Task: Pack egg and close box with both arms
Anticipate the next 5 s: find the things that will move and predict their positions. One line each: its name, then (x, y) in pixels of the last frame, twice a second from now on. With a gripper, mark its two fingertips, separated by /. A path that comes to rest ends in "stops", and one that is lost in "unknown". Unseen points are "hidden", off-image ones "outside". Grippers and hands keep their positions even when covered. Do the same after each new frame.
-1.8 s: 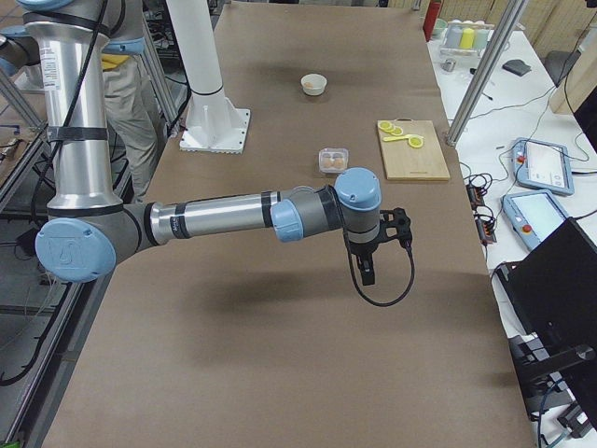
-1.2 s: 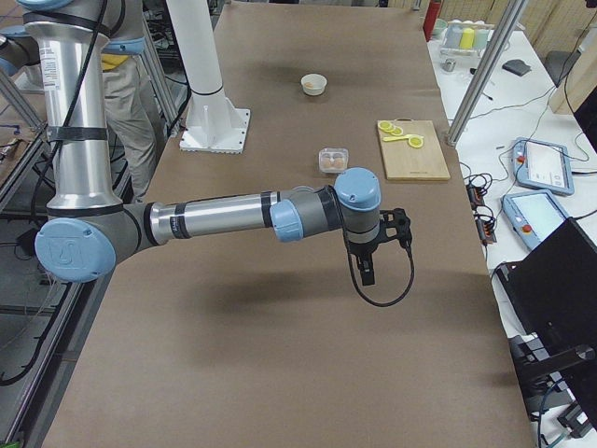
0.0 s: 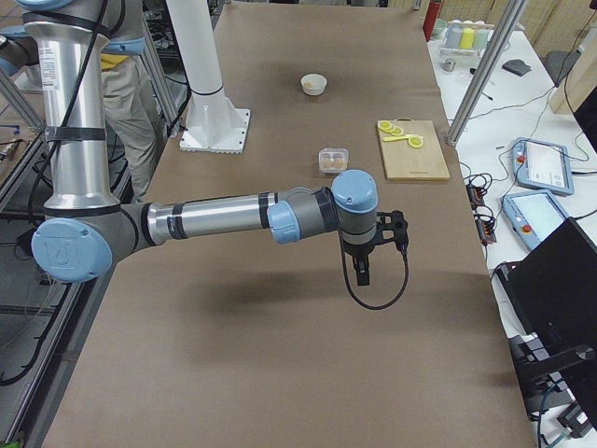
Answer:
robot's left gripper: outside/(345, 1) (354, 21)/(343, 25) (344, 48)/(330, 51) (332, 60)/(319, 63) (324, 68)/(310, 71) (318, 73)/(305, 75) (316, 77)/(303, 79) (316, 80)/(302, 82) stops

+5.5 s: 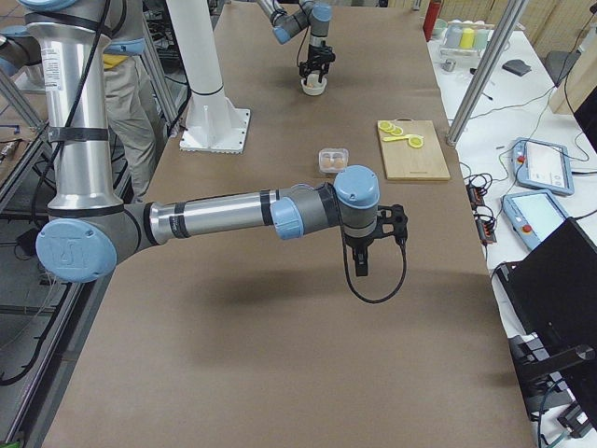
brown egg: (309, 86) (309, 86) (309, 86) (309, 86) (309, 86) (311, 86) (313, 86) (313, 85) (313, 84) (320, 87) (326, 91)
robot's left gripper: (316, 82)/(302, 84) (315, 82)/(302, 84) (315, 82)/(303, 84) (314, 82)/(303, 84) (314, 82)/(303, 84) (314, 83)/(303, 85) (315, 84)/(304, 86) (314, 85)/(305, 86) (313, 84)/(305, 85) (312, 79)/(304, 79) (322, 85)/(314, 86)

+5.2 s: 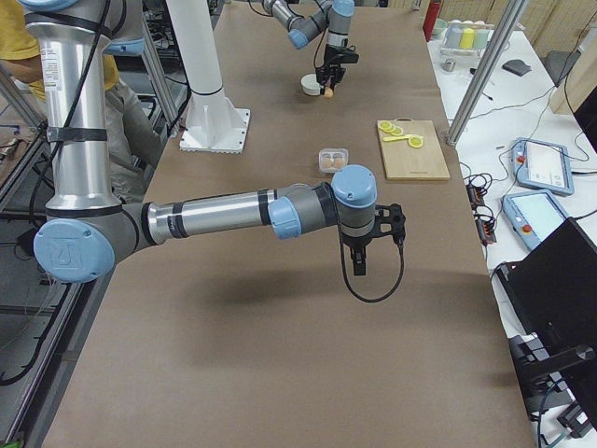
brown egg: (328, 92) (331, 108) (334, 124) (337, 140) (333, 143) (331, 146) (328, 148) (327, 150) stops
robot's left gripper: (327, 92)/(319, 93) (333, 110)/(325, 111) (336, 131)/(328, 134) (336, 140)/(328, 143) (333, 143)/(325, 147) (329, 146)/(321, 150) (329, 147)/(321, 150) (330, 145)/(319, 150) (332, 141)/(320, 147) (345, 118)/(334, 125) (354, 84)/(345, 90)
robot's right gripper: (357, 239)/(360, 270) (356, 239)/(359, 270) (356, 240)/(359, 271) (356, 240)/(359, 271) (356, 240)/(359, 271) (356, 240)/(359, 271) (356, 240)/(360, 271) (357, 239)/(360, 271) (356, 240)/(360, 270) (356, 244)/(358, 267) (360, 243)/(360, 246)

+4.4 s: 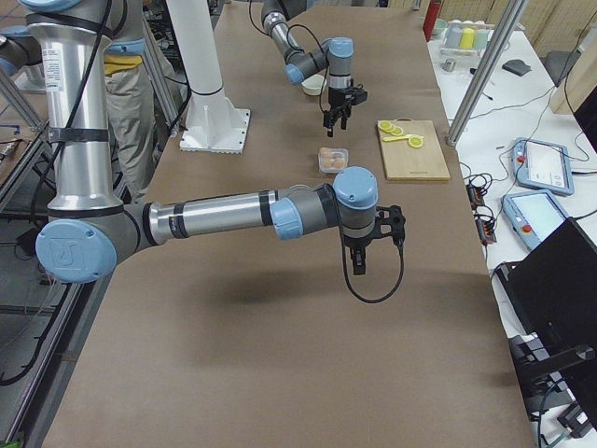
robot's left gripper: (343, 123)/(331, 130) (353, 90)/(344, 97) (357, 61)/(350, 67) (359, 38)/(353, 45) (354, 14)/(350, 22) outside/(351, 3) outside outside outside outside outside
robot's right gripper: (356, 242)/(359, 269) (358, 244)/(359, 252) (363, 224)/(363, 224) (360, 193)/(360, 193) (354, 179)/(354, 179) (346, 172)/(346, 172) (341, 176)/(341, 176) (341, 163)/(341, 163) (347, 156)/(348, 160) (372, 159)/(376, 181) (382, 205)/(387, 232)

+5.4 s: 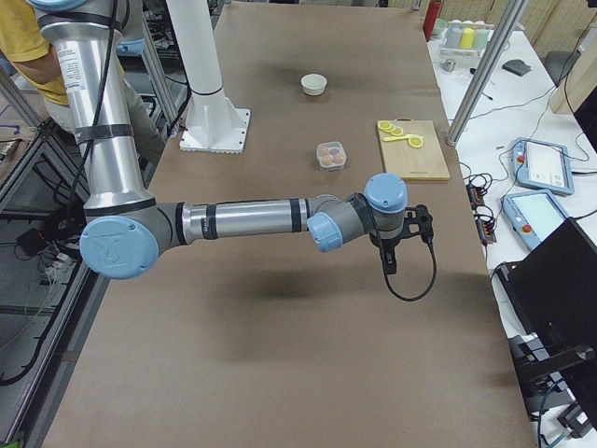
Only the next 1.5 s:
robot's right gripper: (382, 239)/(388, 268) (382, 267)/(388, 300) (381, 273)/(388, 305) (386, 268)/(393, 300)

